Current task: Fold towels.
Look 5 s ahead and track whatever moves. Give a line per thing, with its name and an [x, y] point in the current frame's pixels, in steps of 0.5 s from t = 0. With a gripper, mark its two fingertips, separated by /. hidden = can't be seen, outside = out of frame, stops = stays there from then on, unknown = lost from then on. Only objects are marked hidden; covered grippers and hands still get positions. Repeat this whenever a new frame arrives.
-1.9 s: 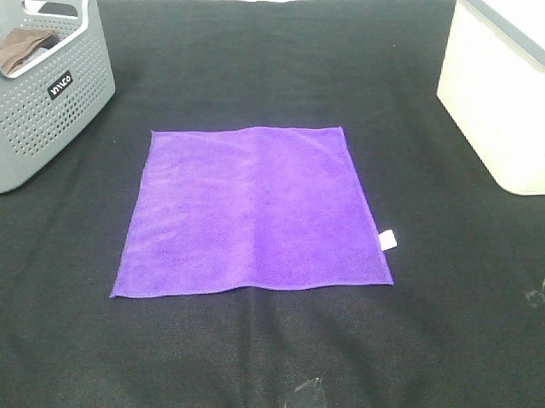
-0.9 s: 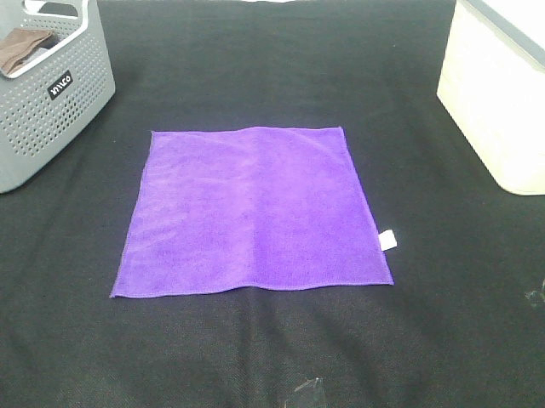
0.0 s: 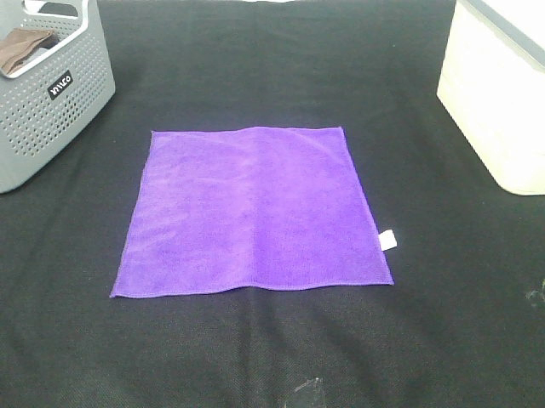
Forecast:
left gripper: outside outside outside outside outside outside [40, 207]/[0, 228] [68, 213]/[9, 234] [109, 235]/[47, 261] [129, 245]/[75, 275] [138, 245]/[88, 277]
right gripper: outside outside outside outside outside [482, 241]/[492, 258] [433, 182]/[487, 202] [396, 169]/[454, 200] [386, 192]/[434, 226] [383, 209]/[430, 243] [379, 220]/[424, 255]

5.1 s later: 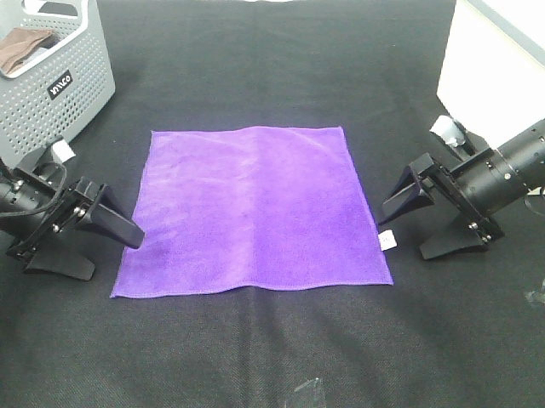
purple towel: [253, 211] [253, 211] [253, 210] [253, 212] [254, 221] [247, 192] [246, 176] stops
left gripper: [139, 245]/[90, 277] [174, 250]/[121, 282] [177, 267]/[148, 285] [168, 285]/[163, 289] [146, 298]/[141, 301] [153, 206]/[149, 210] [173, 153]/[169, 156] [185, 144]/[181, 147] [183, 153]/[173, 158] [166, 160]/[133, 172] [161, 164]/[113, 182]
right gripper: [379, 222]/[423, 257] [343, 233]/[384, 257] [341, 249]/[364, 263] [349, 264]/[354, 269] [361, 269]/[366, 275] [349, 177]/[353, 182] [338, 142]/[342, 146] [332, 141]/[342, 145] [331, 139]/[352, 144] [339, 131]/[370, 137] [345, 125]/[383, 132]

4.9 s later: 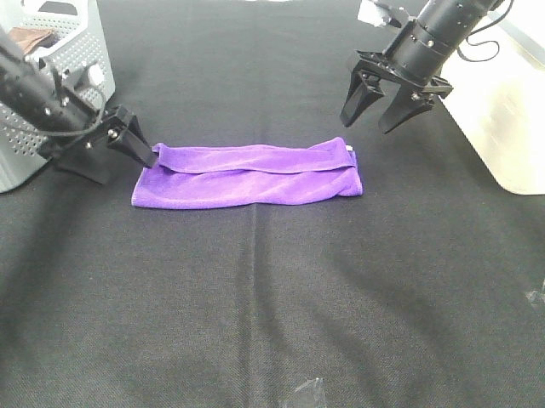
purple towel: [247, 176] [248, 176] [251, 176] [255, 177] [245, 176] [241, 174] [257, 172] [273, 173] stops
left gripper: [152, 165]/[104, 183] [185, 163]/[140, 179] [212, 166]/[168, 179] [210, 182]/[176, 189] [175, 189]/[168, 191] [175, 167]/[169, 170] [228, 148]/[214, 152] [307, 147]/[274, 157] [332, 136]/[295, 145] [319, 135]/[281, 144] [322, 141]/[286, 154]
right gripper: [346, 125]/[383, 132] [343, 123]/[381, 131] [341, 122]/[380, 131] [341, 122]/[379, 131] [339, 118]/[377, 129] [344, 92]/[383, 105] [349, 60]/[391, 74] [350, 51]/[392, 67] [354, 26]/[398, 42] [356, 17]/[400, 34] [355, 16]/[400, 33]

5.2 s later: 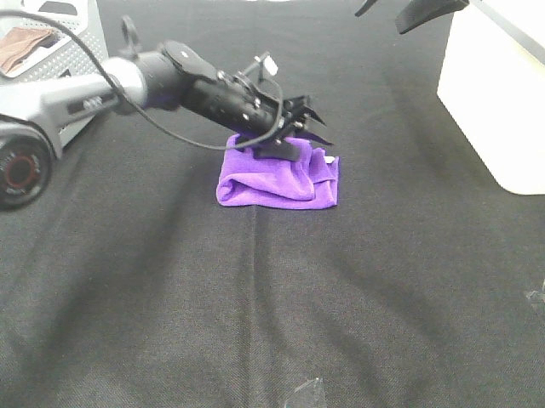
left gripper: [332, 144]/[297, 159] [372, 148]/[336, 165] [286, 99]/[240, 107] [181, 43]/[126, 39] outside outside outside outside outside outside outside
right gripper: [355, 15]/[399, 33] [355, 15]/[399, 33] [392, 9]/[442, 23] [434, 1]/[492, 11] outside outside outside outside outside outside outside

